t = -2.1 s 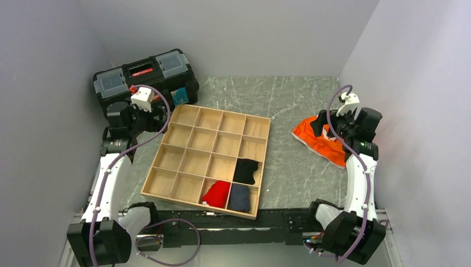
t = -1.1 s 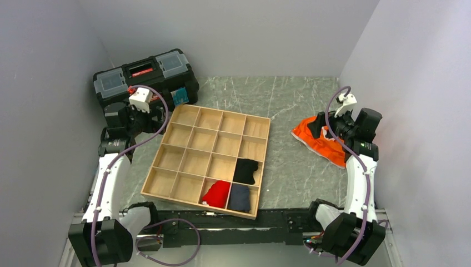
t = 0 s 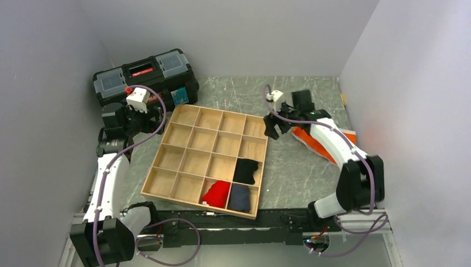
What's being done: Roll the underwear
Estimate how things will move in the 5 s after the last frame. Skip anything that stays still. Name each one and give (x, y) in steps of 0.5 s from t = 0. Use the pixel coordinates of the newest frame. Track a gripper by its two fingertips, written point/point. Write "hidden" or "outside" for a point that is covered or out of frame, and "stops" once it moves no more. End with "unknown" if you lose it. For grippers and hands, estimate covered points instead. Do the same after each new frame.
orange underwear with white trim: (326, 139) (326, 139) (327, 140) (332, 140) (336, 140) (339, 143) (339, 144) (339, 144) (339, 144) (309, 144) (240, 143)
wooden compartment tray: (211, 159) (211, 159) (219, 157) (241, 148) (256, 133) (261, 124) (267, 120) stops
robot's left gripper: (146, 114)/(166, 119) (146, 114)/(166, 119) (146, 114)/(167, 119) (147, 115)/(167, 119) (147, 115)/(168, 120) (148, 115)/(168, 120) (148, 115)/(168, 120) (149, 115)/(169, 120) (149, 115)/(169, 120) (148, 115)/(168, 120) (135, 113)/(157, 116)
robot's right gripper: (265, 133)/(275, 122) (254, 144)/(257, 138) (259, 142)/(260, 141) (298, 143)/(299, 142) (301, 127)/(302, 126) (304, 120)/(306, 119) (310, 110)/(319, 104) (318, 128)/(337, 120) (324, 149)/(325, 149) (283, 114)/(283, 114) (210, 128)/(210, 128)

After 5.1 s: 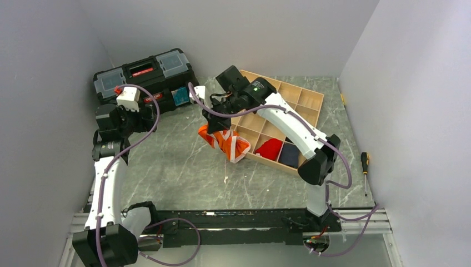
orange underwear with white trim: (224, 143) (194, 155) (180, 184) (180, 184) (180, 184) (180, 184) (180, 184) (180, 184) (180, 184) (180, 184) (198, 161)
wooden compartment tray: (267, 120) (267, 120) (267, 120) (267, 120) (269, 120) (278, 117) (295, 116) (302, 114) stops
robot's left gripper: (133, 113)/(156, 116) (133, 113)/(156, 116) (135, 113)/(157, 116) (139, 114)/(160, 117) (139, 114)/(161, 117) (140, 114)/(161, 117) (140, 114)/(161, 117) (141, 114)/(162, 117) (159, 124)/(176, 137) (181, 159)/(185, 166) (205, 134)/(205, 134)
robot's right gripper: (208, 133)/(208, 132) (197, 136)/(196, 127) (234, 130)/(244, 115) (256, 135)/(268, 125) (255, 139)/(263, 134) (272, 135)/(277, 132) (294, 135)/(298, 133) (301, 131)/(304, 128) (304, 129)/(309, 123) (292, 112)/(302, 101) (261, 120)/(268, 109)

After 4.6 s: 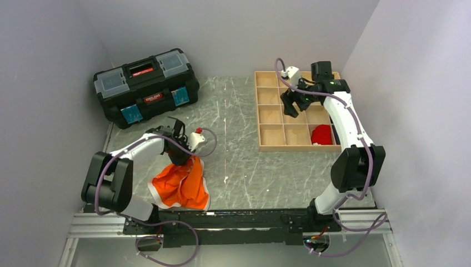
orange underwear with white trim: (180, 184) (202, 154) (209, 158) (208, 163) (208, 167) (209, 165) (211, 151) (215, 118) (222, 123) (225, 131) (225, 135)
robot's left gripper: (184, 162)/(185, 164) (207, 130)/(207, 130) (206, 136)/(207, 139) (204, 138)/(205, 142) (175, 141)/(184, 150) (168, 149)/(178, 157) (173, 151)/(182, 161) (174, 132)/(184, 142) (185, 132)/(194, 145) (186, 136)/(195, 148) (204, 128)/(210, 135)
robot's right gripper: (284, 113)/(294, 101) (258, 119)/(263, 109) (235, 135)/(236, 125) (232, 153)/(233, 146) (226, 163)/(229, 153) (222, 164)/(223, 162) (224, 121)/(224, 121) (210, 91)/(211, 91) (222, 94)/(224, 92) (240, 127)/(250, 123) (238, 137)/(243, 126)

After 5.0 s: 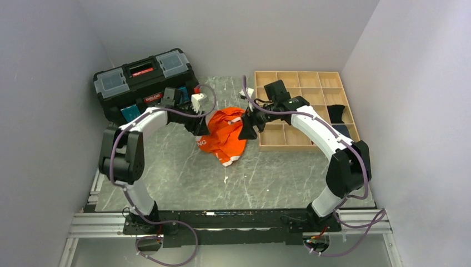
robot's left gripper: (205, 128)/(211, 134) (216, 132)/(221, 135) (212, 135)/(220, 139) (211, 121)/(212, 134) (220, 128)/(213, 138) (221, 132)/(215, 138) (218, 135)/(217, 136) (217, 132)/(217, 132) (204, 123)/(204, 123) (199, 129)/(199, 129) (202, 135)/(202, 135)
robot's right gripper: (239, 137)/(243, 127) (242, 145)/(247, 135) (245, 149)/(249, 139) (256, 138)/(261, 130) (264, 133)/(270, 126) (264, 133)/(270, 126) (263, 133)/(269, 127) (261, 133)/(266, 126) (239, 159)/(243, 148) (224, 154)/(230, 144) (225, 154)/(232, 145)

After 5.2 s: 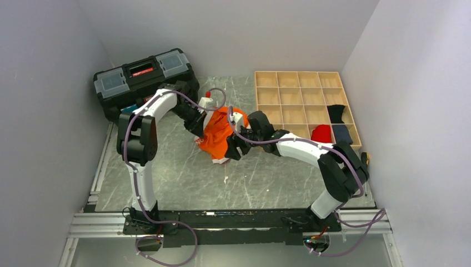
orange underwear with white trim: (224, 133) (224, 133) (223, 132) (220, 128) (219, 147) (219, 162) (223, 140) (225, 141) (224, 171) (223, 162) (221, 157)
robot's left gripper: (204, 137)/(204, 137) (205, 135)/(205, 135) (205, 135)/(205, 135) (197, 127)/(197, 127) (188, 114)/(188, 114) (185, 146)/(185, 146) (186, 117)/(186, 117) (189, 130)/(189, 130) (191, 136)/(191, 136) (192, 138)/(192, 138) (191, 125)/(191, 125)
robot's right gripper: (225, 156)/(231, 146) (215, 166)/(221, 156) (221, 158)/(222, 155) (230, 135)/(230, 135) (237, 124)/(237, 124) (240, 145)/(240, 145) (242, 119)/(242, 119) (244, 129)/(244, 129) (242, 123)/(242, 123) (237, 130)/(237, 130) (236, 115)/(237, 112)

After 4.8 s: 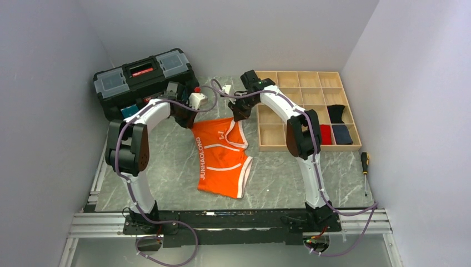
robot's left gripper: (192, 127)/(192, 127) (183, 122)/(194, 128) (176, 119)/(191, 125) (186, 127)/(197, 132) (188, 129)/(199, 133) (188, 129)/(199, 134) (189, 129)/(199, 134) (195, 133)/(203, 135) (195, 132)/(204, 132) (197, 126)/(207, 126) (196, 120)/(206, 122)
robot's right gripper: (235, 121)/(235, 120) (237, 111)/(241, 105) (228, 124)/(232, 119) (221, 139)/(225, 135) (226, 137)/(226, 137) (233, 133)/(233, 133) (232, 132)/(237, 128) (222, 117)/(226, 113) (221, 124)/(225, 122) (224, 118)/(229, 114) (227, 113)/(233, 106)

